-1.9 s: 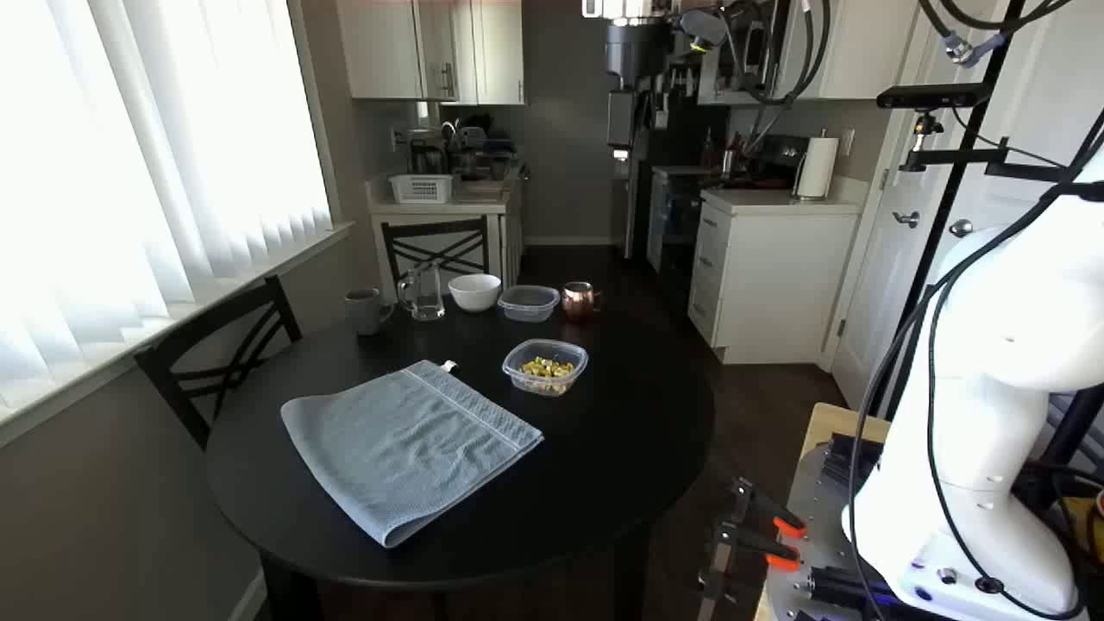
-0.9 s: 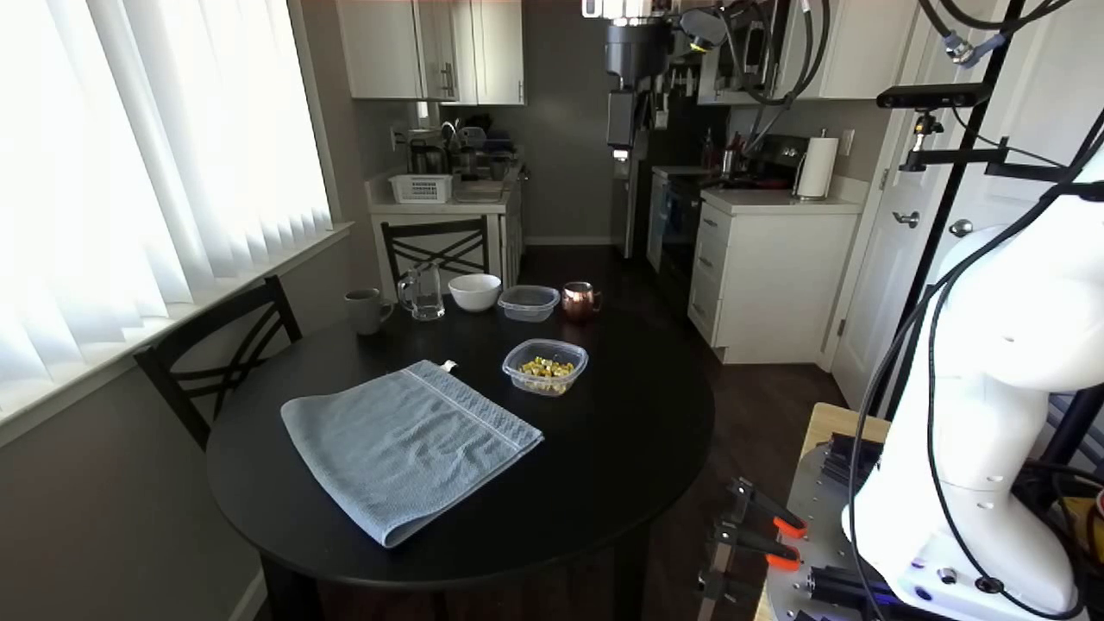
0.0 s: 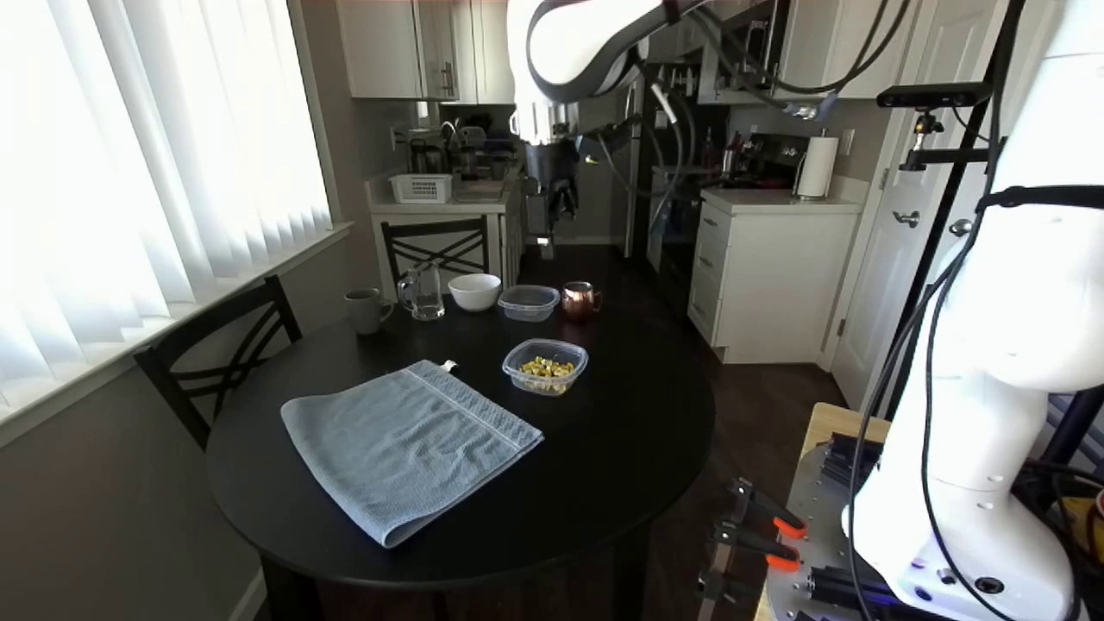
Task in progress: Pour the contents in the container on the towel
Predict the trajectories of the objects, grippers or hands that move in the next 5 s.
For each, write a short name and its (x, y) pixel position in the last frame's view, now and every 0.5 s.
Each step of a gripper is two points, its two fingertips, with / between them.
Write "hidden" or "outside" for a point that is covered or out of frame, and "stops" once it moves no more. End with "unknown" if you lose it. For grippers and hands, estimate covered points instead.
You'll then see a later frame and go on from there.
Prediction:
gripper: (569, 239)/(549, 258) (549, 290)/(526, 310) (551, 305)/(530, 326) (549, 303)/(528, 324) (558, 309)/(537, 330) (569, 312)/(546, 333) (577, 301)/(547, 316) (580, 301)/(550, 316) (580, 301)/(550, 316) (580, 301)/(550, 316) (574, 308)/(545, 323)

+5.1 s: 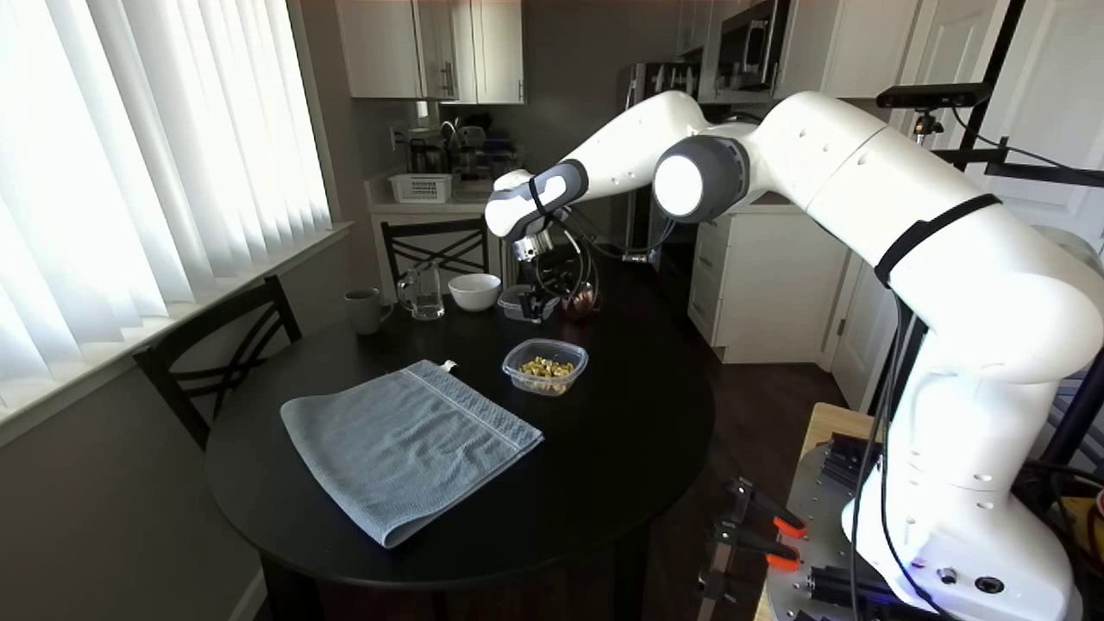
clear plastic container: (545, 367) (545, 367) (547, 361) (549, 362) (543, 364) (512, 367) (469, 363) (443, 347) (417, 332) (424, 315) (440, 310)
yellow wrapped candies: (547, 371) (547, 371) (547, 366) (550, 367) (545, 369) (512, 375) (468, 375) (443, 358) (417, 341) (425, 325) (442, 322)
gripper: (574, 315)/(546, 331) (577, 331)/(552, 347) (571, 332)/(556, 343) (568, 339)/(565, 342) (565, 343)/(563, 344) (534, 338)/(533, 339) (488, 340)/(486, 341) (440, 337)/(437, 337) (436, 312)/(433, 313) (454, 287)/(451, 288) (460, 281)/(457, 282)

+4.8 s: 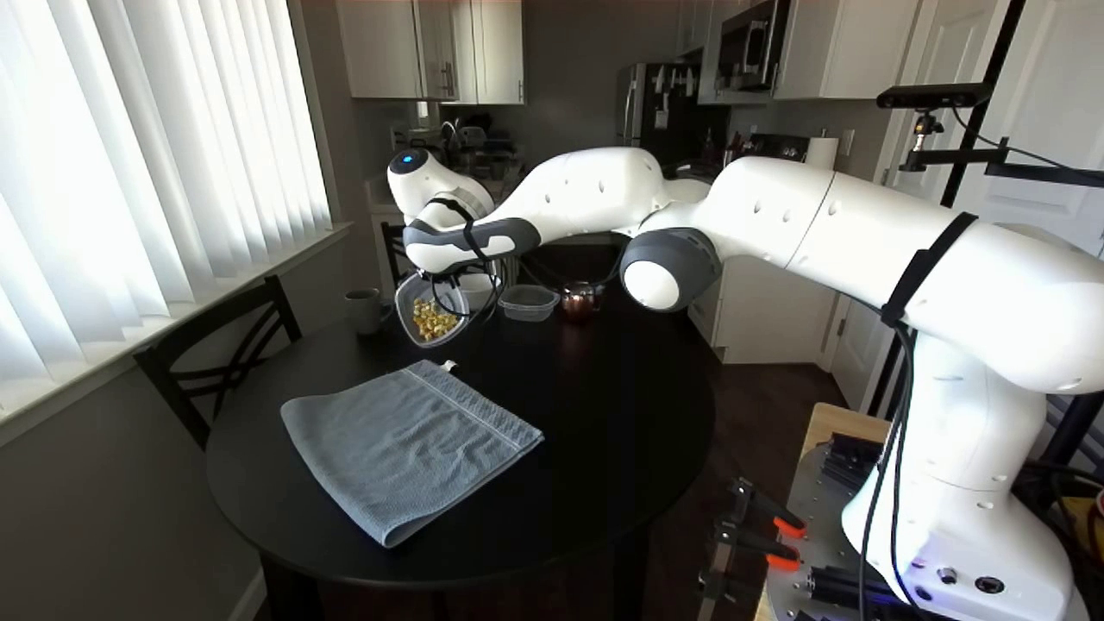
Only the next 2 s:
clear plastic container: (433, 309) (450, 314) (474, 336) stops
yellow wrapped candies: (435, 321) (454, 324) (478, 354) stops
gripper: (456, 283)/(454, 284) (469, 281)/(467, 282) (483, 293)/(482, 295) (496, 291)/(495, 293) (486, 281)/(485, 284)

